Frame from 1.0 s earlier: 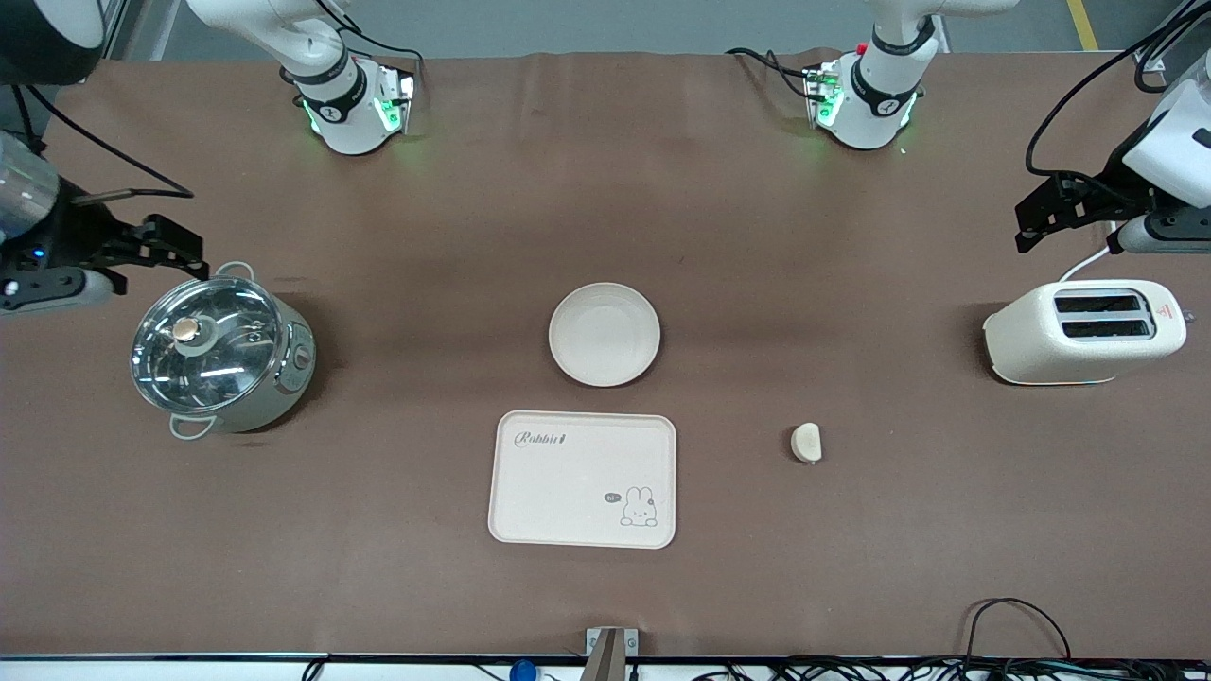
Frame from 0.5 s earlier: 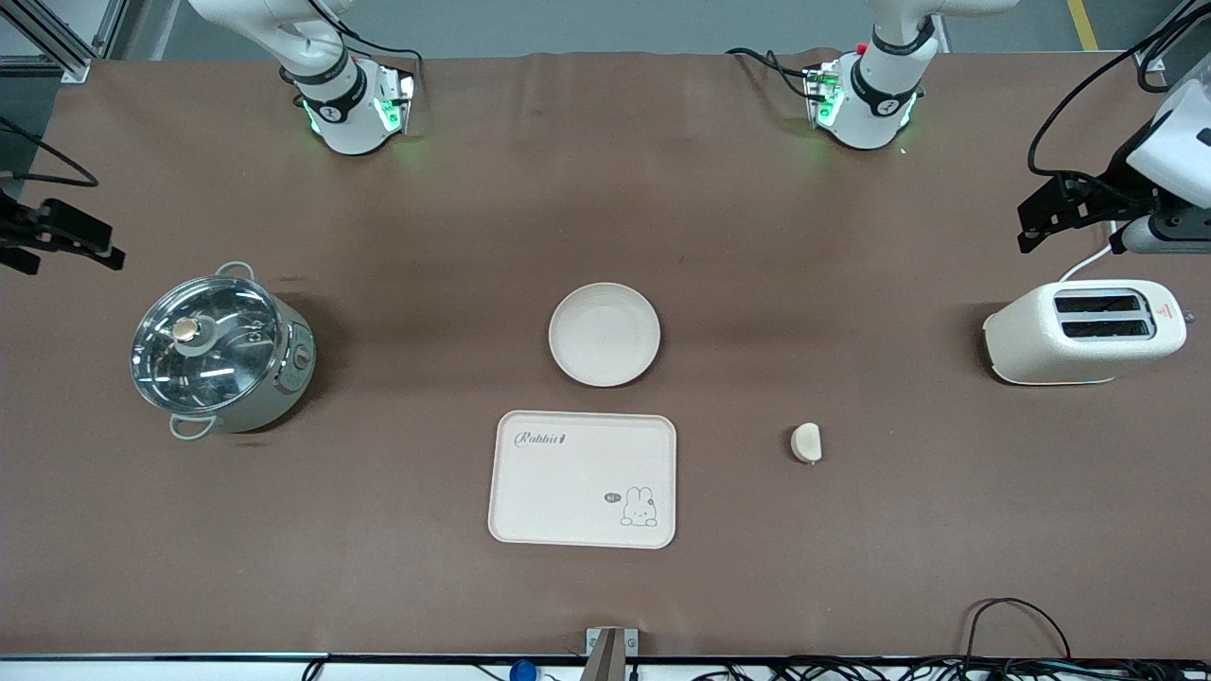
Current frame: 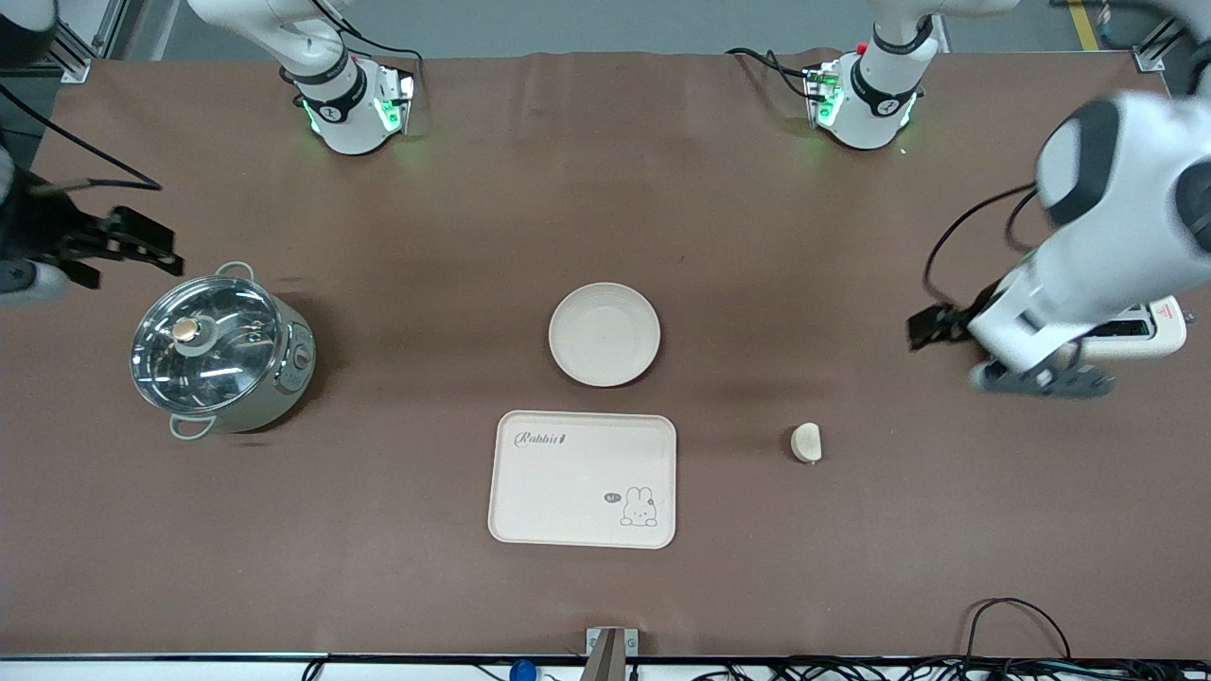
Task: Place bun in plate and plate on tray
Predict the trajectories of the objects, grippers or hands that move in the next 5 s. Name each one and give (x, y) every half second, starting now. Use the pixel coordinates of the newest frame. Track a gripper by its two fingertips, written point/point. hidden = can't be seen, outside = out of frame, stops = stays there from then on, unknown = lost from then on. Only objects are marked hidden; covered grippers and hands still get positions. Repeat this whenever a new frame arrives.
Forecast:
small white bun: (806, 443) (806, 443) (805, 443) (800, 445) hidden hidden (585, 346) stops
robot's left gripper: (917, 343)/(985, 348) (812, 432)/(866, 435) (787, 443)/(825, 444) (789, 443)/(803, 443) (733, 418)/(736, 418) (603, 332)/(612, 330) (592, 342)/(633, 330) (654, 379)/(709, 373) (799, 419)/(862, 419) (926, 365)/(1001, 365) (1011, 278)/(1097, 278)
robot's right gripper: (103, 281)/(179, 270) (230, 344)/(290, 330) (293, 353)/(352, 334) (333, 356)/(389, 336) (346, 359)/(400, 337) (375, 358)/(426, 335) (414, 346)/(460, 324) (450, 351)/(490, 334) (511, 351)/(543, 338) (530, 348)/(556, 338) (540, 343)/(558, 336)

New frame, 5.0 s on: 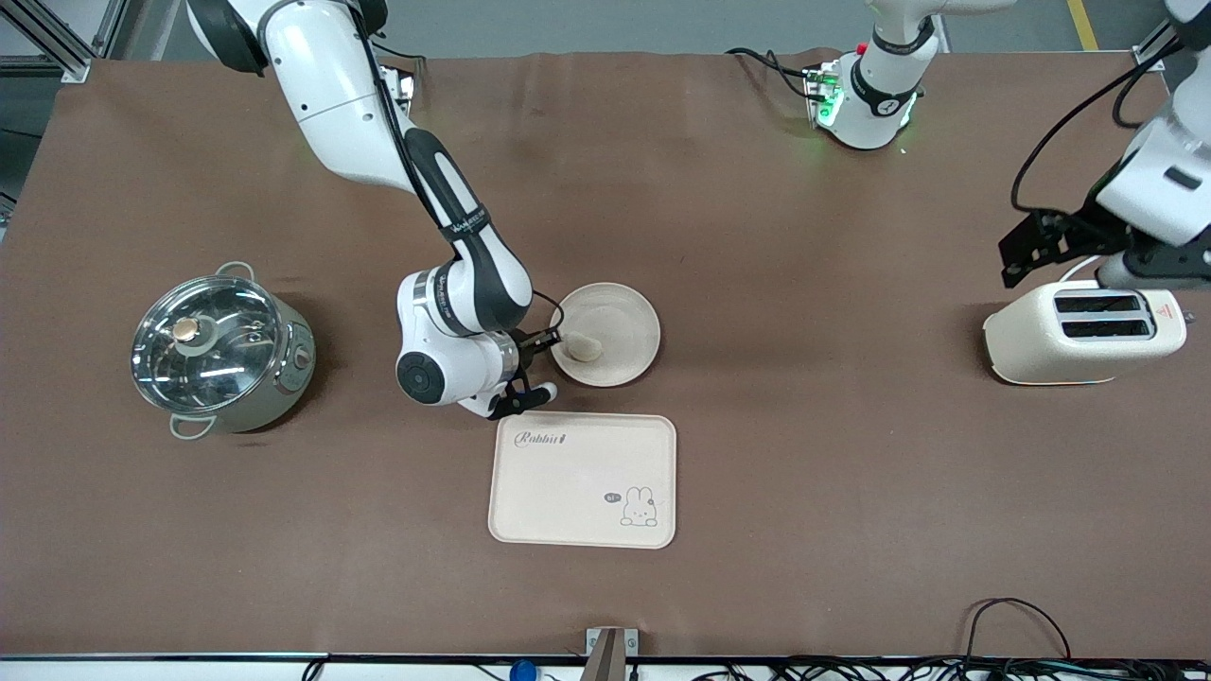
small white bun: (585, 346) (585, 346) (583, 350) (568, 378) (552, 424) (541, 478) stops
round cream plate: (604, 335) (604, 335) (602, 338) (593, 368) (580, 416) (569, 472) stops
robot's right gripper: (540, 343)/(558, 336) (548, 340)/(558, 337) (552, 340)/(555, 339) (545, 356)/(547, 356) (513, 422)/(515, 422) (510, 475)/(512, 475) (516, 468)/(521, 468) (489, 462)/(527, 455) (388, 468)/(446, 454) (179, 406)/(247, 402) (65, 256)/(137, 256)

